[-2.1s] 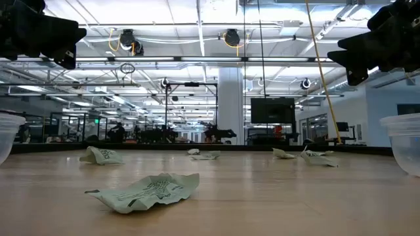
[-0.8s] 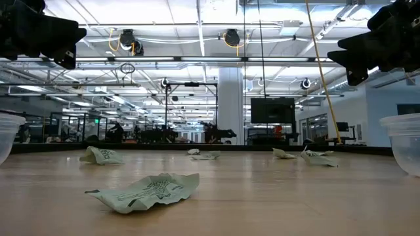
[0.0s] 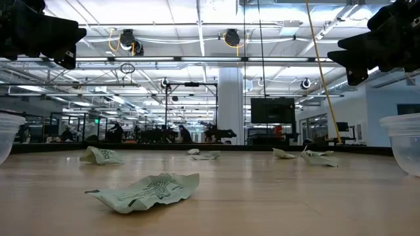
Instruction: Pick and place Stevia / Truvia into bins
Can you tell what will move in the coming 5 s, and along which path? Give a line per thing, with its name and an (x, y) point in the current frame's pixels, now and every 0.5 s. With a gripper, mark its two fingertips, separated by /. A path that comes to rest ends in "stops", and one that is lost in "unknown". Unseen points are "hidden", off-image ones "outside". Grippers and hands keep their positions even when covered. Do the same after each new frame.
robot's left gripper: (84, 31)/(76, 25) (84, 31)/(76, 25) (84, 31)/(76, 25) (83, 24)/(75, 17) (83, 24)/(75, 17) (83, 24)/(75, 17) (89, 28)/(82, 21) (100, 44)/(100, 39) (99, 36)/(98, 30) (100, 42)/(99, 36) (97, 28)/(96, 22)
robot's right gripper: (340, 56)/(333, 65) (340, 56)/(333, 65) (340, 56)/(333, 64) (340, 56)/(333, 65) (340, 56)/(333, 64) (340, 56)/(333, 65) (340, 56)/(333, 64) (340, 56)/(333, 65) (339, 34)/(332, 44) (339, 31)/(331, 42) (318, 22)/(316, 27)

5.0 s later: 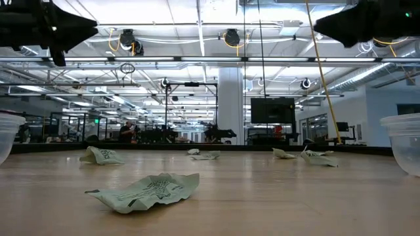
small green sweetener packet: (319, 154) (319, 154) (319, 154) (319, 154) (316, 153) (316, 154) (316, 154) (315, 154) (310, 154) (305, 154) (304, 154)
robot's left gripper: (97, 28)/(96, 22) (95, 25)/(96, 20) (108, 30)/(111, 27) (124, 26)/(127, 23) (133, 37)/(137, 34) (136, 41)/(139, 38) (137, 36)/(140, 33) stops
robot's right gripper: (318, 22)/(316, 27) (311, 91)/(313, 90) (327, 130)/(329, 127) (326, 146)/(329, 142) (329, 149)/(330, 148) (306, 106)/(306, 106) (330, 128)/(331, 127) (328, 144)/(331, 141) (324, 143)/(325, 141) (317, 140)/(318, 137) (318, 153)/(319, 149)

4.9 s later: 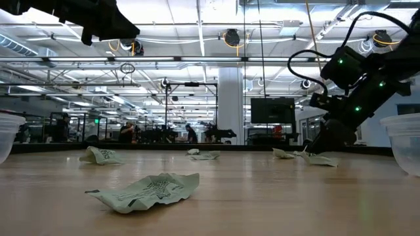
small green sweetener packet: (304, 154) (304, 154) (294, 138) (309, 83) (375, 51) hidden hidden hidden hidden hidden hidden
robot's left gripper: (137, 34)/(140, 31) (137, 34)/(140, 31) (137, 34)/(140, 31) (137, 34)/(140, 31) (137, 34)/(140, 31) (137, 34)/(140, 31) (137, 34)/(140, 31) (137, 34)/(140, 31) (146, 33)/(146, 28) (130, 84)/(131, 84) (114, 97)/(114, 96)
robot's right gripper: (317, 150)/(318, 147) (319, 151)/(320, 149) (315, 146)/(315, 146) (306, 72)/(306, 72) (376, 48)/(376, 48) outside outside outside/(408, 98) (358, 30)/(345, 31) (315, 67)/(311, 62) (288, 64)/(290, 62)

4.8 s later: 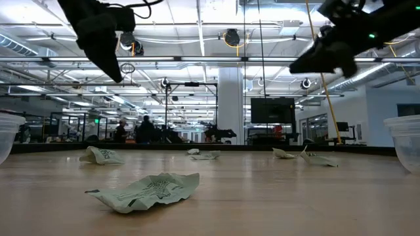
robot's left gripper: (121, 83)/(122, 82) (101, 122)/(100, 124) (98, 138)/(97, 142) (96, 145)/(96, 148) (97, 148)/(98, 150) (96, 158)/(95, 161) (99, 143)/(99, 143) (99, 90)/(99, 90) (78, 134)/(77, 141) (96, 146)/(95, 151) (99, 146)/(100, 151)
robot's right gripper: (295, 69)/(295, 66) (286, 73)/(287, 73) (286, 69)/(286, 71) stops

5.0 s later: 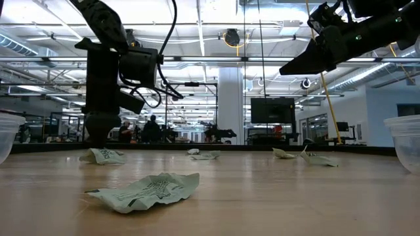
small green sweetener packet: (112, 153) (112, 151) (93, 121) (33, 92) hidden hidden hidden hidden hidden hidden hidden
robot's left gripper: (99, 146)/(100, 151) (100, 148)/(100, 148) (84, 128)/(84, 128) outside outside outside outside (155, 66)/(157, 63) (162, 69)/(165, 68) stops
robot's right gripper: (285, 70)/(286, 71) (285, 70)/(286, 72) (286, 70)/(286, 72) (287, 74)/(288, 75) (287, 74)/(287, 75) (287, 74)/(287, 75) (287, 74)/(287, 75) (290, 86)/(287, 88) (285, 132)/(283, 132) (287, 147)/(286, 145) (281, 127)/(280, 127)

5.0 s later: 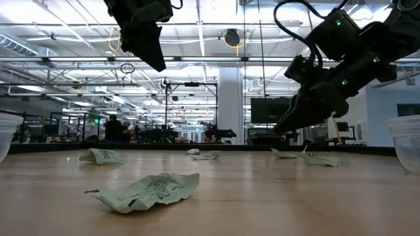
small green sweetener packet: (284, 154) (287, 154) (288, 154) (276, 143) (304, 127) (393, 103) hidden hidden hidden hidden hidden
robot's left gripper: (163, 70)/(165, 69) (163, 70)/(166, 69) (163, 70)/(166, 69) (163, 70)/(166, 69) (163, 70)/(166, 69) (163, 70)/(166, 68) (163, 70)/(166, 69) (163, 70)/(166, 68) (168, 67)/(170, 65) (175, 74)/(178, 72) (205, 132)/(208, 132)
robot's right gripper: (281, 127)/(280, 127) (283, 147)/(283, 145) (284, 148)/(284, 146) (286, 149)/(286, 148) (282, 81)/(282, 81) (357, 72)/(357, 72) outside outside (408, 40)/(391, 51) (310, 58)/(309, 58) (300, 83)/(299, 82)

